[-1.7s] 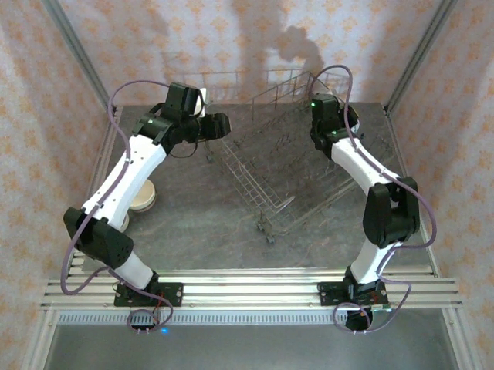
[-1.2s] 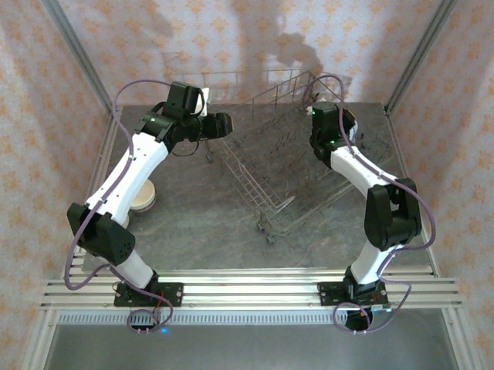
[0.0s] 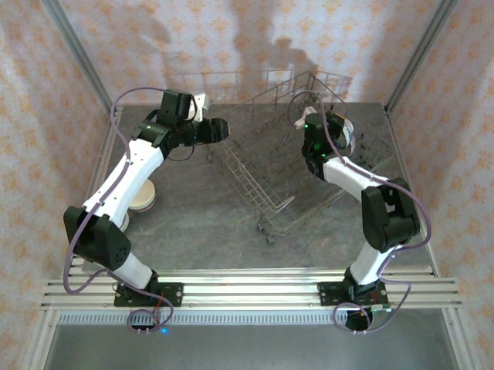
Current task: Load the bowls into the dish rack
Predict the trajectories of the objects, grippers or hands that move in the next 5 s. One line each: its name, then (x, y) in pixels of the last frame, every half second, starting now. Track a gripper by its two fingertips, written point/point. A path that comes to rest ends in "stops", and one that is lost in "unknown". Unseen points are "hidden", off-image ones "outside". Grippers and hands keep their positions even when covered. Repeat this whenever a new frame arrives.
blue and white patterned bowl: (338, 132) (339, 133) (340, 134) (340, 135) (339, 135) (338, 136) (337, 136) (336, 137) (336, 137) (335, 144) (334, 148)
robot's right gripper: (340, 118)/(340, 118) (338, 121)/(338, 121) (340, 120)/(340, 119) (342, 120)/(342, 120) (339, 121)/(339, 121) (339, 122)/(339, 122) (335, 123)/(335, 123) (332, 125)/(333, 124) (332, 125)/(332, 125) (331, 126)/(331, 126) (332, 135)/(332, 135)

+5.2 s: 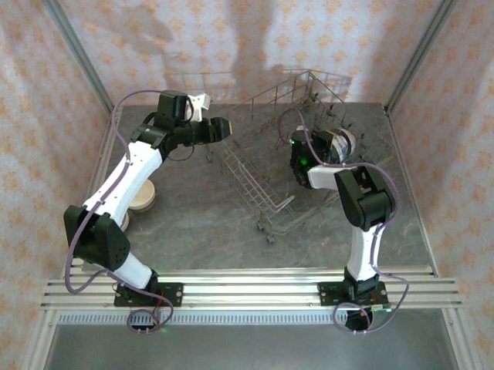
robot's left gripper: (216, 131)/(230, 129) (217, 132)/(230, 128) (216, 131)/(229, 127) (212, 133)/(225, 126) (190, 136)/(205, 128) (126, 176)/(140, 162) (121, 195)/(134, 183) (130, 213)/(139, 200) (133, 214)/(139, 200) (136, 212)/(140, 201) (137, 209)/(139, 201)
robot's right gripper: (333, 135)/(333, 135) (333, 135)/(336, 127) (333, 137)/(340, 123) (324, 141)/(336, 127) (321, 125)/(336, 113) (288, 103)/(308, 94) (261, 128)/(276, 119) (259, 133)/(274, 125) (258, 140)/(273, 132) stops

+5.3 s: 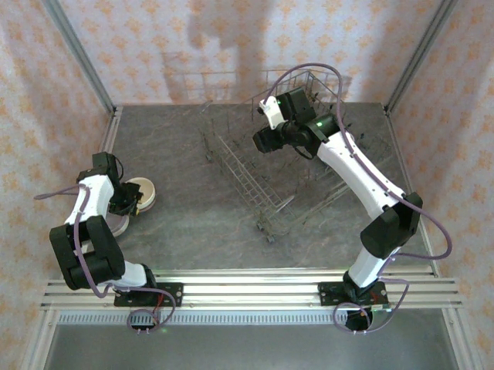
cream bowl: (137, 193) (142, 190) (144, 185) (154, 159) (192, 121) (218, 115) (239, 118) (249, 120) (255, 123) (286, 112) (320, 112)
robot's left gripper: (137, 210)/(140, 204) (138, 207)/(139, 205) (140, 201)/(140, 200) (145, 178)/(145, 178) (174, 128)/(174, 128) (214, 119)/(214, 119) (222, 121)/(222, 121) (227, 120)/(227, 120) (226, 121)/(234, 120) (222, 114)/(240, 112) (179, 128)/(196, 122)
robot's right gripper: (258, 141)/(273, 132) (258, 141)/(273, 133) (258, 141)/(273, 133) (260, 125)/(274, 118) (246, 122)/(261, 114) (249, 110)/(264, 103) (257, 106)/(267, 102) (264, 109)/(266, 108) (267, 113)/(268, 113) (305, 106)/(306, 106) (349, 106)/(350, 106)

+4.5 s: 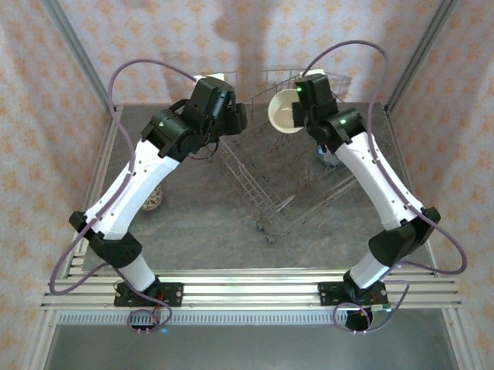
cream bowl: (289, 111) (322, 112) (335, 125) (334, 131) (333, 134) (331, 137) (331, 139) stops
robot's left gripper: (220, 115)/(238, 113) (178, 129)/(195, 122) (179, 130)/(194, 123) (186, 131)/(200, 125) (188, 133)/(202, 127) (188, 134)/(202, 127) (189, 134)/(203, 127) (190, 134)/(203, 127) (191, 134)/(205, 127) (194, 134)/(207, 128) (194, 130)/(208, 124)
robot's right gripper: (309, 105)/(309, 105) (350, 107)/(350, 106) (347, 117)/(348, 116) (344, 118)/(344, 118) (339, 120)/(339, 120) (339, 125)/(339, 125) (340, 123)/(340, 123) (336, 129)/(337, 128) stops

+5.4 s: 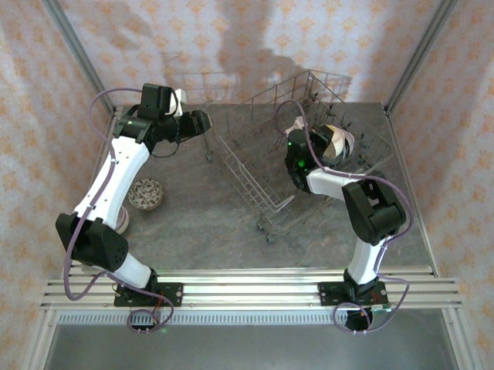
cream bowl: (328, 142) (326, 143) (326, 144) (325, 145) (323, 150) stops
robot's left gripper: (195, 130)/(208, 124) (195, 130)/(208, 124) (196, 130)/(209, 124) (196, 130)/(209, 124) (197, 130)/(210, 124) (197, 130)/(210, 123) (198, 132)/(211, 125) (198, 130)/(211, 123) (198, 128)/(212, 122) (196, 124)/(211, 117) (153, 149)/(168, 139)
robot's right gripper: (332, 130)/(332, 129) (331, 131)/(331, 131) (329, 133)/(330, 132) (327, 135)/(327, 134) (326, 136)/(327, 136) (324, 144)/(324, 144) (328, 144)/(328, 143) (328, 144)/(334, 138) (328, 148)/(338, 137) (318, 144)/(332, 132) (309, 119)/(330, 110)

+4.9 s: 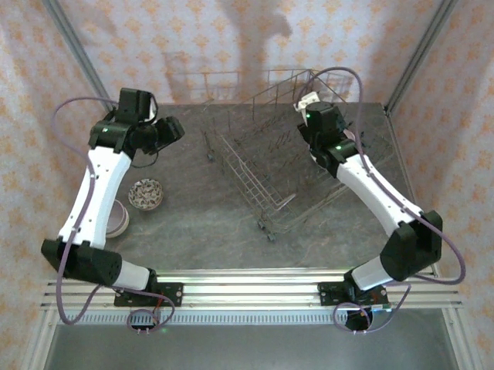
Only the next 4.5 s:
black and white leaf-patterned bowl: (146, 194) (146, 194) (146, 194) (146, 194) (146, 194) (149, 193) (160, 191) (174, 191) (183, 189) (188, 187)
robot's left gripper: (163, 141)/(179, 132) (128, 189)/(141, 176) (130, 201)/(145, 190) (134, 211)/(148, 200) (137, 213)/(149, 202) (141, 212)/(150, 205) (152, 207)/(157, 204) (164, 205)/(170, 201) (167, 200)/(173, 198) (174, 194)/(175, 194)
robot's right gripper: (311, 122)/(331, 113) (285, 130)/(304, 121) (281, 135)/(300, 126) (282, 137)/(300, 127) stops

